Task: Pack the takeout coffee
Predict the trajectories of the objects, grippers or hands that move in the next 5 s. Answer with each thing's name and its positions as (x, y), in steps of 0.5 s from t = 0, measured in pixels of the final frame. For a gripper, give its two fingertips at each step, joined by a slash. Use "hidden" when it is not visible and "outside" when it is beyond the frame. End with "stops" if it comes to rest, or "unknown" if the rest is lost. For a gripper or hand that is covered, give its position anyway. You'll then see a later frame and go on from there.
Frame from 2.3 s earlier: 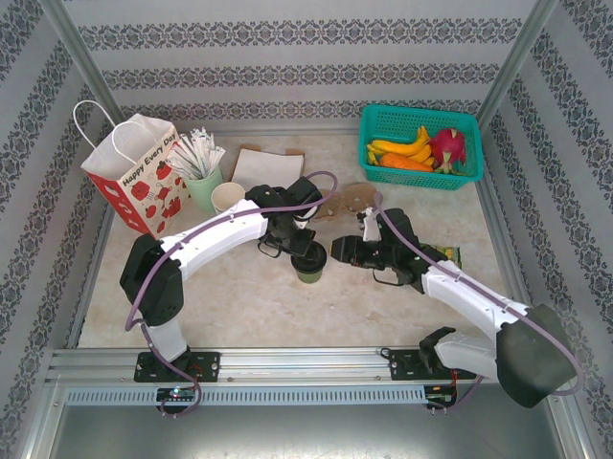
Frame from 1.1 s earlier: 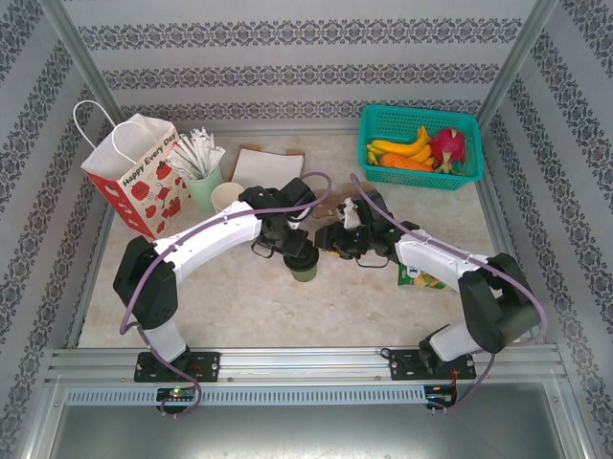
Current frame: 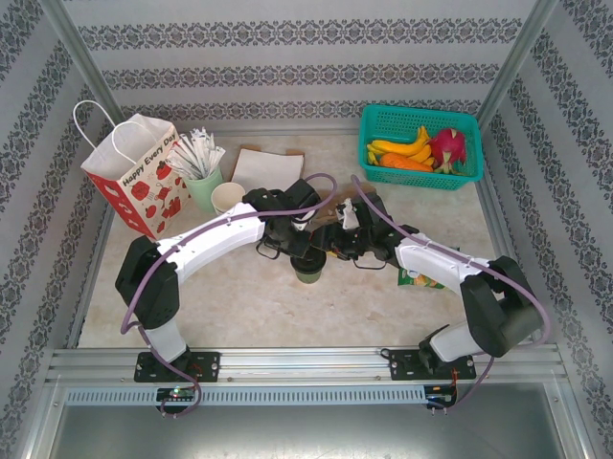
robot's left gripper: (298, 252)/(299, 252) (299, 251)/(299, 251) (298, 249)/(303, 251) (298, 248)/(305, 251) (288, 240)/(301, 243) (253, 241)/(288, 240) (255, 248)/(290, 245) stops
robot's right gripper: (310, 244)/(320, 250) (310, 247)/(323, 252) (310, 253)/(334, 255) (313, 256)/(337, 253) (308, 261)/(330, 250) (301, 261)/(322, 242) (298, 263)/(315, 245) (296, 264)/(316, 243) (299, 267)/(321, 246) stops

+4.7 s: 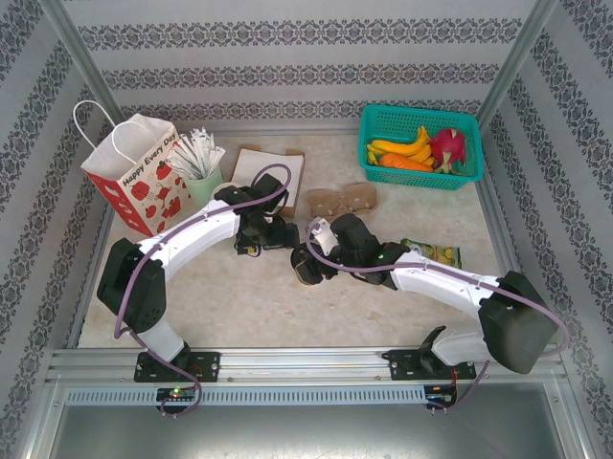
green coffee cup with black lid: (306, 264) (306, 264) (307, 264) (331, 257) (379, 238) (394, 202) (390, 193) (388, 187) hidden hidden hidden
robot's left gripper: (257, 250)/(292, 247) (257, 250)/(292, 247) (257, 250)/(292, 247) (257, 248)/(291, 245) (263, 240)/(296, 237) (263, 240)/(296, 237) (261, 239)/(294, 236) (260, 238)/(294, 235) (230, 214)/(264, 207) (121, 177)/(157, 155) (81, 191)/(107, 163)
robot's right gripper: (300, 268)/(318, 251) (299, 270)/(321, 250) (299, 268)/(322, 251) (321, 258)/(344, 248) (370, 230)/(396, 233) (387, 191)/(412, 199) (381, 174)/(407, 184) (382, 172)/(411, 184) (378, 159)/(410, 171) (353, 171)/(388, 178) (359, 164)/(395, 171)

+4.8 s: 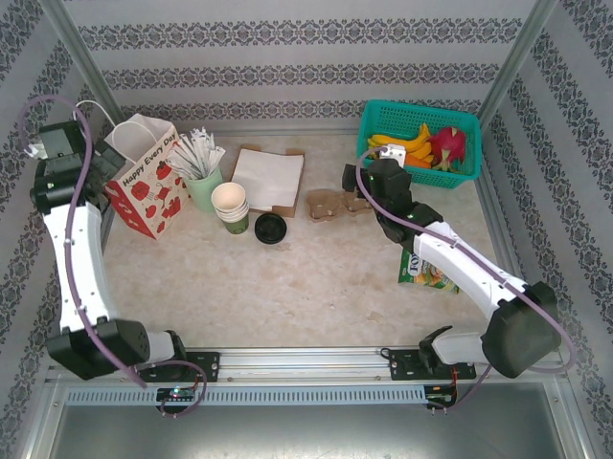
paper bag with red print: (138, 176) (138, 176) (137, 180) (125, 203) (162, 226) (191, 229) (205, 238) (212, 245) (216, 253) (211, 251) (202, 243)
stack of paper cups: (232, 208) (232, 208) (232, 208) (232, 208) (232, 208) (238, 205) (253, 212) (264, 227) (260, 233) (257, 232) (259, 218)
black plastic lid: (270, 229) (270, 229) (270, 229) (270, 229) (270, 229) (270, 229) (284, 235) (305, 248) (311, 253) stops
robot's left gripper: (75, 189)/(106, 159) (92, 189)/(111, 167) (102, 181)/(102, 181) (90, 197)/(90, 197) (112, 217)/(113, 216) (159, 221)/(159, 221) (156, 229)/(156, 228) (161, 241)/(161, 241) (162, 242)/(162, 241) (155, 242)/(155, 242) (142, 244)/(143, 244)
robot's right gripper: (354, 168)/(390, 174) (364, 171)/(400, 179) (384, 176)/(419, 186) (378, 174)/(413, 184) (359, 169)/(393, 176) (352, 168)/(384, 176) (340, 172)/(371, 178) (277, 203)/(299, 208) (264, 220)/(287, 225) (264, 232)/(284, 237) (253, 228)/(266, 229)

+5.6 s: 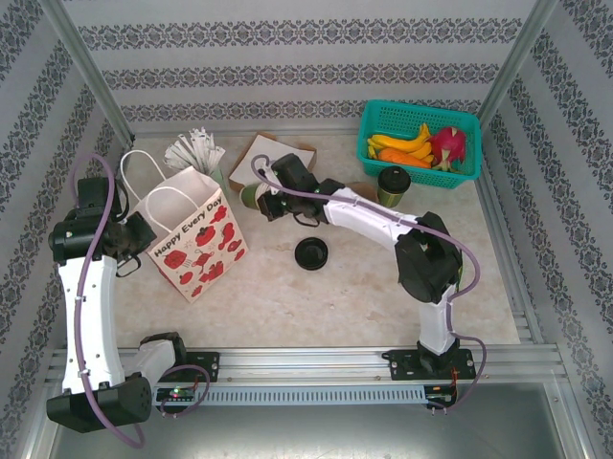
paper bag with red print: (190, 231) (204, 234) (216, 239) (221, 240) (223, 242) (228, 245) (233, 249) (238, 244) (241, 241) (244, 242) (247, 243)
stack of paper cups: (262, 197) (275, 197) (285, 214) (277, 209) (264, 206) (261, 209) (259, 212) hidden hidden hidden hidden
black plastic lid: (311, 253) (311, 253) (311, 253) (311, 253) (311, 253) (311, 253) (311, 253) (300, 242) (292, 234) (296, 234) (300, 234)
robot's left gripper: (141, 241)/(141, 241) (155, 238)/(155, 238) (165, 233)/(165, 233) (170, 234)/(170, 234) (175, 234)/(175, 234) (175, 234)/(176, 234) (185, 238)/(185, 238) (201, 245)/(202, 244) stops
robot's right gripper: (262, 205)/(265, 204) (273, 199)/(276, 196) (279, 215)/(285, 208) (265, 201)/(267, 199) (253, 198)/(259, 191) (247, 188)/(257, 179) (306, 200)/(340, 195) (294, 247)/(324, 254) (281, 208)/(306, 219) (331, 200)/(349, 199) (336, 205)/(344, 204)

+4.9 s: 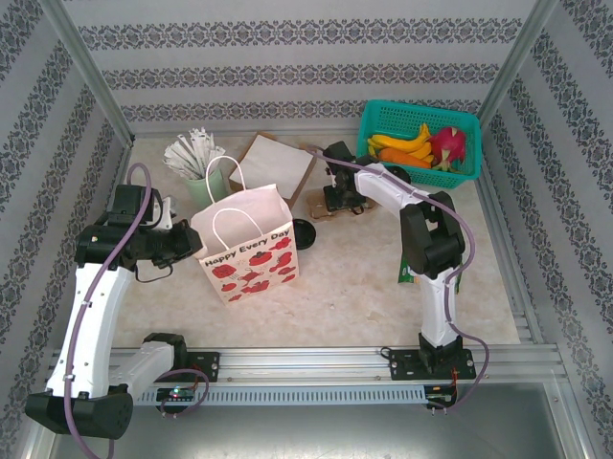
paper bag with red print: (246, 243) (250, 244) (252, 245) (254, 246) (255, 249) (252, 247) (250, 246) (262, 245) (292, 246) (306, 244) (314, 245)
brown cardboard cup carrier: (342, 202) (340, 201) (341, 202) (335, 189) (328, 174) (270, 163) (245, 197) (270, 228) (297, 236) (309, 242) (316, 241)
robot's left gripper: (198, 246)/(201, 245) (206, 250)/(210, 249) (208, 252)/(213, 250) (189, 241)/(216, 237) (195, 192)/(217, 193) (215, 185)/(215, 185) (216, 186)/(216, 186) (223, 187)/(223, 187) (261, 188)/(261, 188) (271, 179)/(274, 178) (258, 208)/(275, 224)
robot's right gripper: (334, 206)/(346, 204) (339, 203)/(344, 202) (338, 205)/(343, 204) (349, 198)/(349, 198) (337, 173)/(337, 173) (276, 156)/(277, 156) (251, 198)/(252, 198) (270, 230)/(271, 231) (300, 238)/(301, 238) (313, 243)/(314, 243) (313, 234)/(314, 235)

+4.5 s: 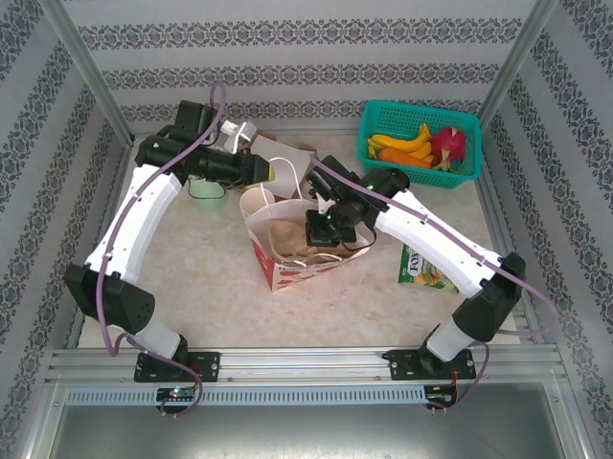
paper bag with red print: (306, 244) (314, 245) (322, 246) (329, 247) (332, 248) (334, 249) (334, 249) (333, 247) stops
brown cardboard cup carrier: (309, 242) (316, 241) (322, 241) (327, 240) (329, 240) (331, 239) (331, 241) (330, 245) (328, 248) (331, 251) (332, 251)
robot's left gripper: (271, 179)/(275, 178) (259, 209)/(275, 225) (263, 206)/(284, 225) (299, 189)/(299, 190) (297, 186)/(302, 187) (295, 175)/(305, 194) (319, 176)/(319, 176) (308, 162)/(308, 162) (311, 162)/(312, 162) (316, 164)/(317, 164) (287, 174)/(304, 186)
robot's right gripper: (313, 243)/(314, 243) (314, 234)/(314, 234) (325, 239)/(326, 239) (330, 240)/(331, 240) (339, 240)/(340, 240) (337, 237)/(338, 237) (336, 237)/(337, 237) (341, 243)/(342, 243) (330, 249)/(331, 249) (337, 254)/(338, 253) (337, 256)/(338, 256)

